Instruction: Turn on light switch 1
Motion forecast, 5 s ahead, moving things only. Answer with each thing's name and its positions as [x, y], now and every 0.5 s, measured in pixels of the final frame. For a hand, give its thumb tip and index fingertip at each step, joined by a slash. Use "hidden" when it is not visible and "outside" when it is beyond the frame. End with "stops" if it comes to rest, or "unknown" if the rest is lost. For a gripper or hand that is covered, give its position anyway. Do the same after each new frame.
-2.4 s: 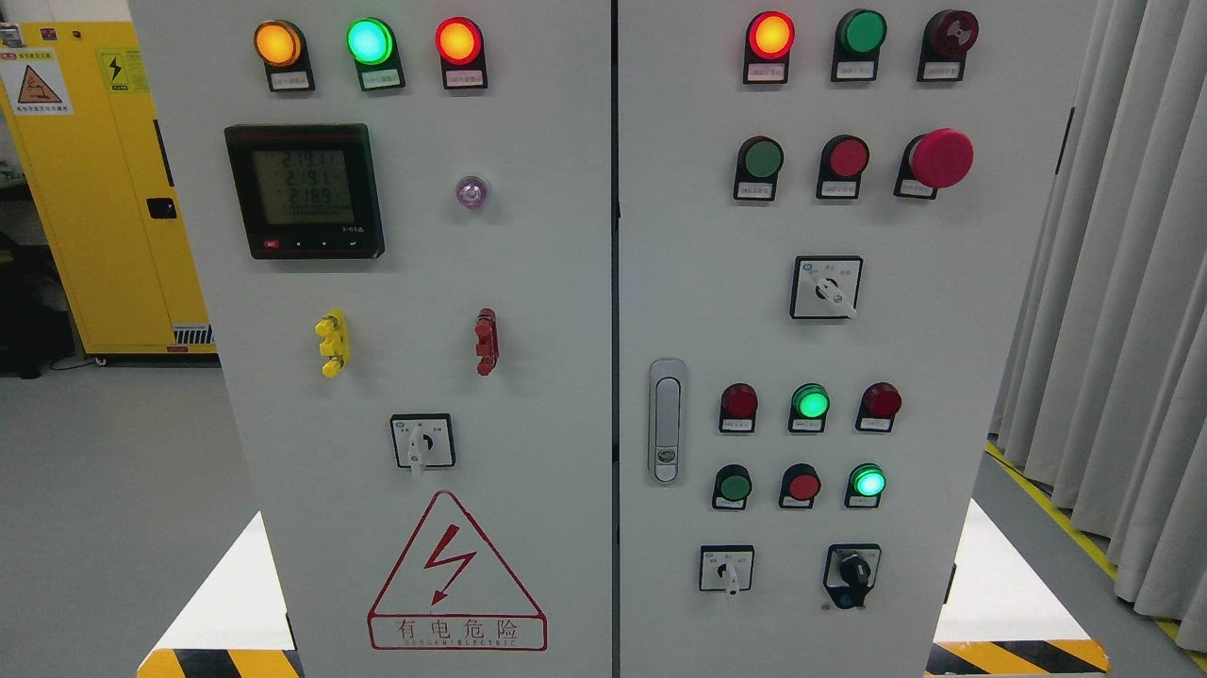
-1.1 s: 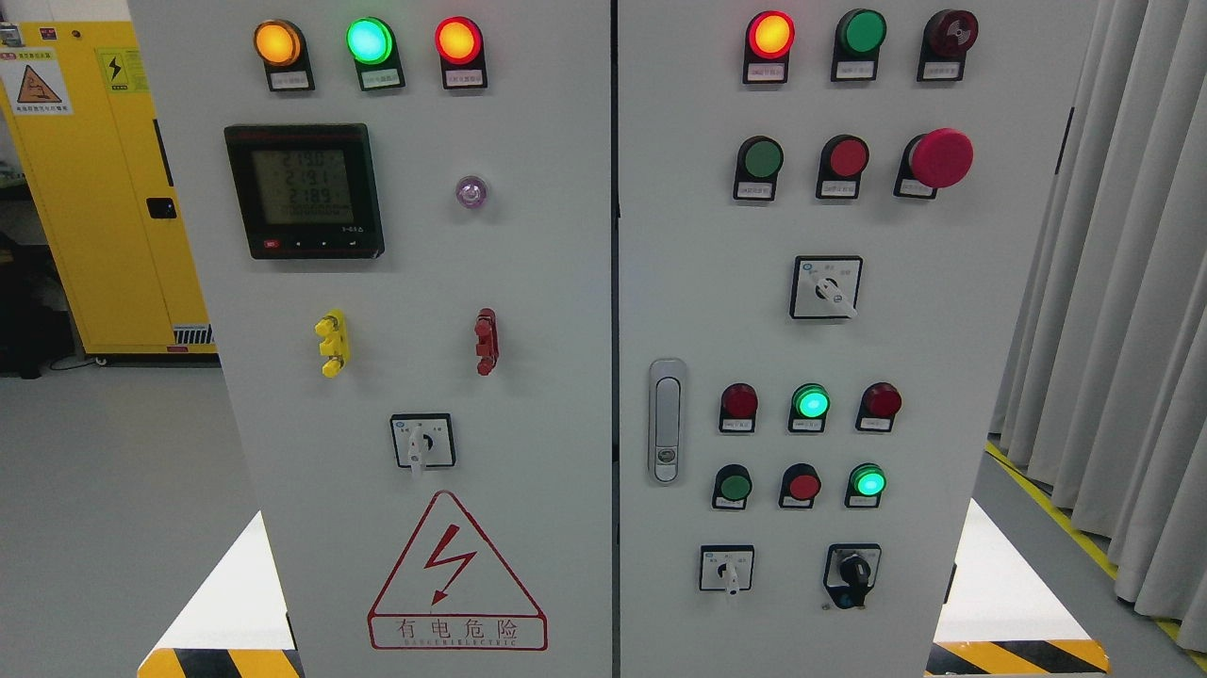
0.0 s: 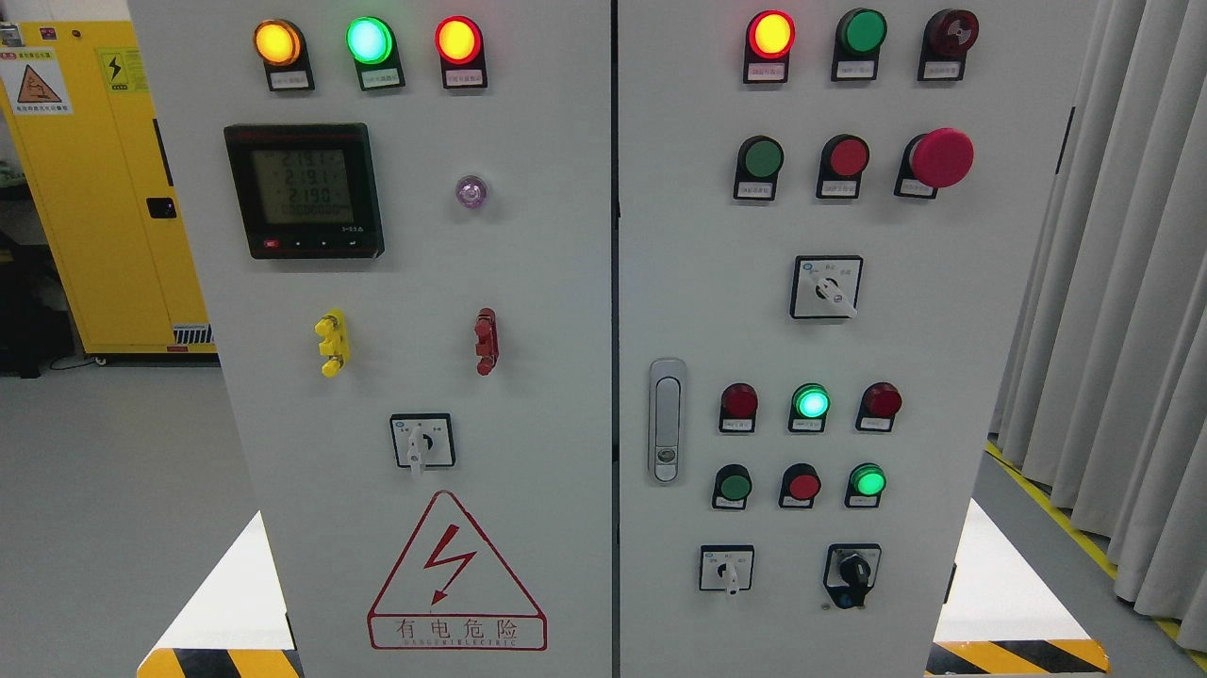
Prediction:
grey robot hand: outside outside [398, 640]/[373, 642] [402, 593]/[375, 597] [407, 546]/[377, 551] [407, 513]/[378, 523] [407, 484]/[379, 498] [413, 465]/[385, 480] [420, 456]/[392, 471] [426, 452]/[398, 468] [431, 450]/[404, 467]

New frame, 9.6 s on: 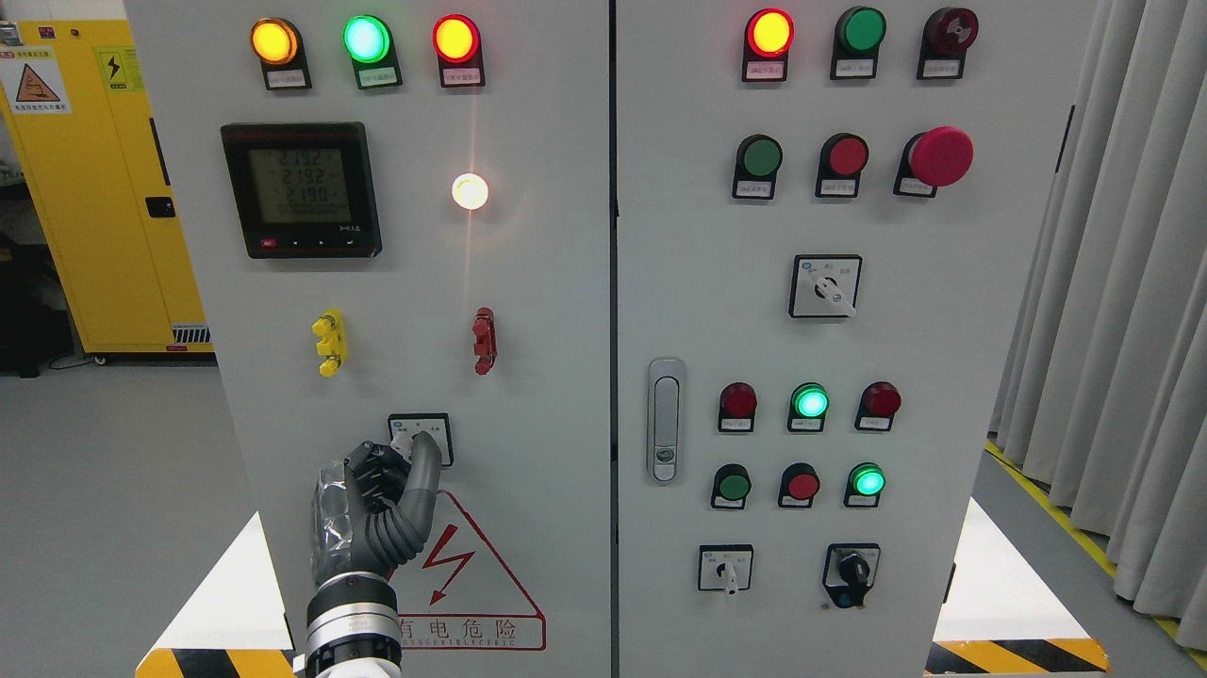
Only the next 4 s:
grey robot hand: [422, 437]/[407, 467] [420, 456]/[403, 484] [417, 476]/[398, 501] [405, 544]/[387, 559] outside outside outside outside outside

